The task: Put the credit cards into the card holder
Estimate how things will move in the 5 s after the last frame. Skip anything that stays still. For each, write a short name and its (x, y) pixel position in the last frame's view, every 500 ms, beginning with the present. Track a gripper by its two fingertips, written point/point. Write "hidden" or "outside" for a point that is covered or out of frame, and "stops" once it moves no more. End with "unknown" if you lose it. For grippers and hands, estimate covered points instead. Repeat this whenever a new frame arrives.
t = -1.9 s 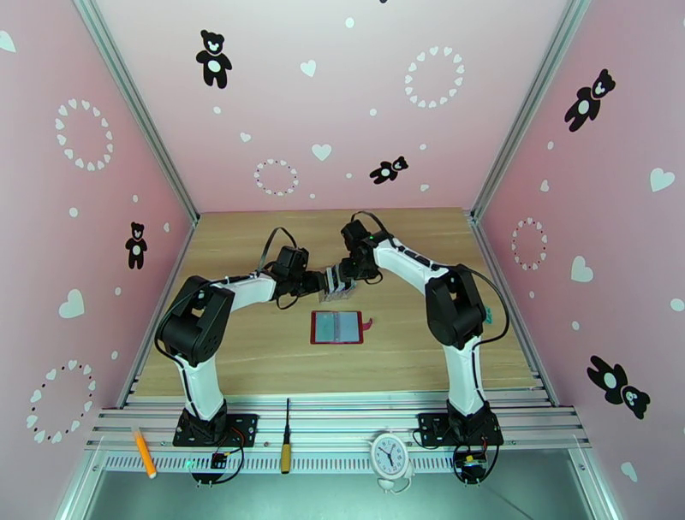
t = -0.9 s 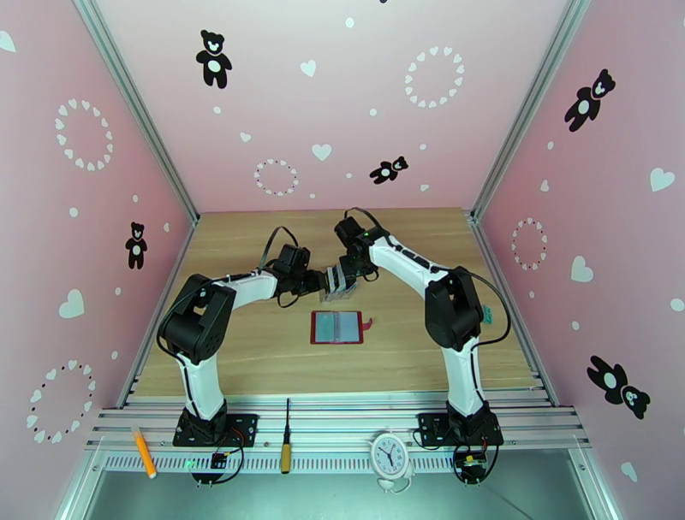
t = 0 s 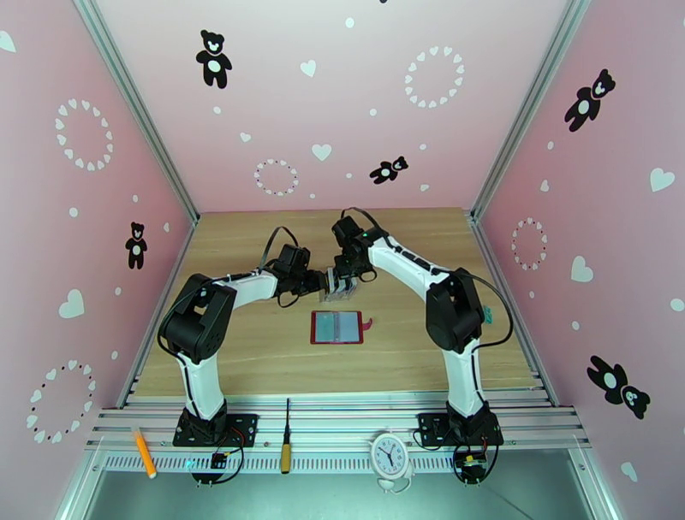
black credit card: (344, 279) (345, 278) (351, 294) (344, 308) (341, 318) (341, 321) stops
left gripper: (326, 284)/(326, 288) (324, 282)/(324, 287) (320, 280)/(320, 285) (319, 305)/(319, 309) (317, 318)/(317, 323) stops
right gripper: (340, 275)/(345, 275) (342, 271)/(347, 271) (349, 289)/(352, 289) (346, 304)/(349, 306) (345, 315)/(349, 317) (344, 318)/(348, 320) stops

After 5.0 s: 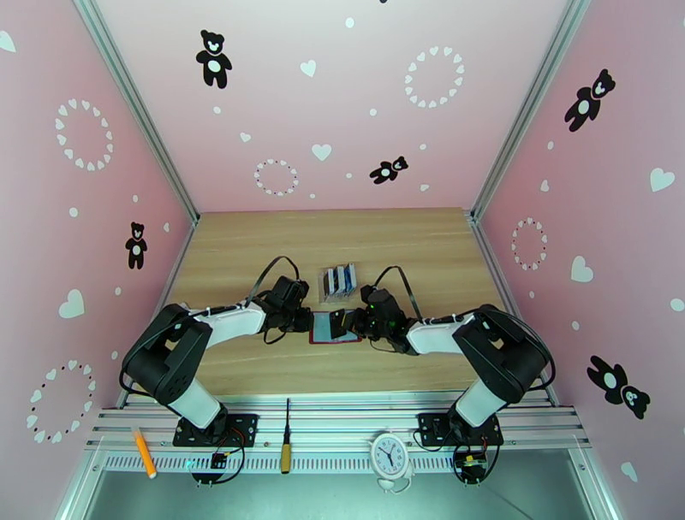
black credit card: (338, 324) (337, 324) (336, 326) (335, 326) (334, 326) (333, 326) (330, 326) stops
right gripper: (341, 321)/(345, 323) (340, 322)/(344, 324) (339, 324)/(342, 326) (336, 322)/(339, 326) (334, 320)/(338, 325) (333, 320)/(336, 324) (329, 320)/(332, 324) (326, 320)/(329, 324) (324, 320)/(327, 324) (327, 318)/(330, 323) (331, 317)/(334, 321)

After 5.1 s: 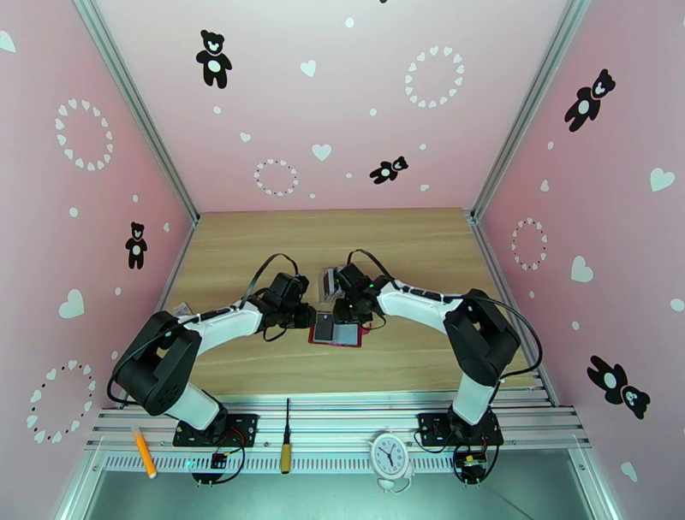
left gripper: (316, 318)/(316, 323) (314, 329)/(313, 338) (318, 325)/(317, 338) (319, 326)/(318, 338) (320, 326)/(318, 338) (322, 326)/(319, 338) (323, 326)/(321, 338) stops

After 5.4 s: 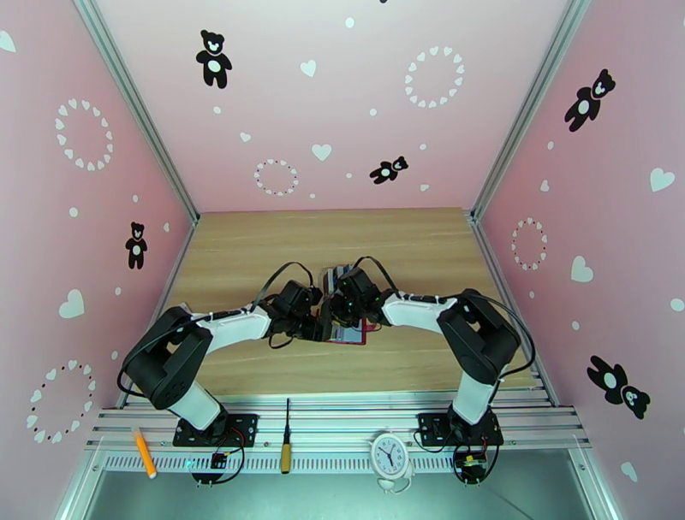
left gripper: (330, 325)/(326, 338) (331, 325)/(327, 338) (327, 325)/(325, 338) (325, 325)/(323, 338) (314, 323)/(313, 333) (307, 322)/(306, 330) (308, 318)/(307, 326) (315, 282)/(315, 289) (319, 281)/(319, 286) (321, 284)/(321, 288) (322, 285)/(322, 290)
right gripper: (329, 312)/(333, 319) (334, 302)/(339, 308) (339, 310)/(344, 317) (331, 311)/(335, 319) (323, 313)/(327, 319) (316, 313)/(321, 318) (319, 309)/(323, 314) (334, 290)/(338, 295) (344, 284)/(349, 286) (344, 279)/(349, 280) (343, 279)/(348, 280)

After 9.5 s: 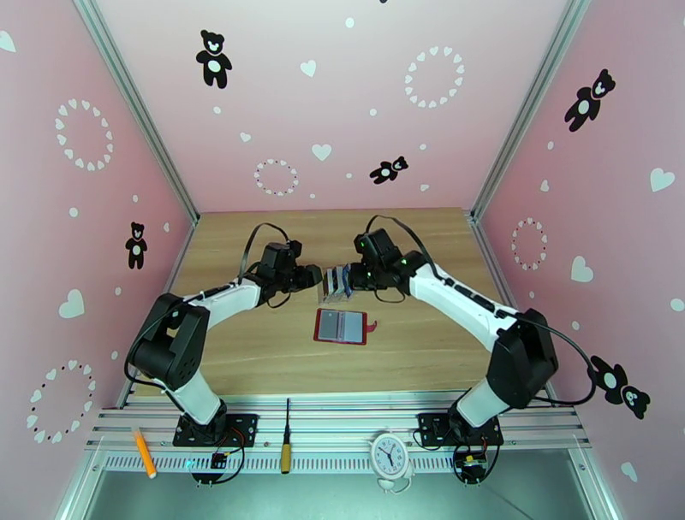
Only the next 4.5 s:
blue credit card: (347, 281) (344, 302) (343, 318) (345, 323) (347, 324) (345, 323) stops
left gripper: (321, 276)/(321, 281) (320, 301)/(320, 307) (320, 318)/(320, 323) stops
right gripper: (349, 277)/(351, 278) (348, 299)/(350, 300) (349, 315)/(351, 317) (352, 321)/(354, 323) (353, 322)/(355, 324) (352, 321)/(354, 323) (350, 322)/(352, 324) (349, 323)/(351, 325) (347, 324)/(349, 327) (344, 325)/(347, 327)

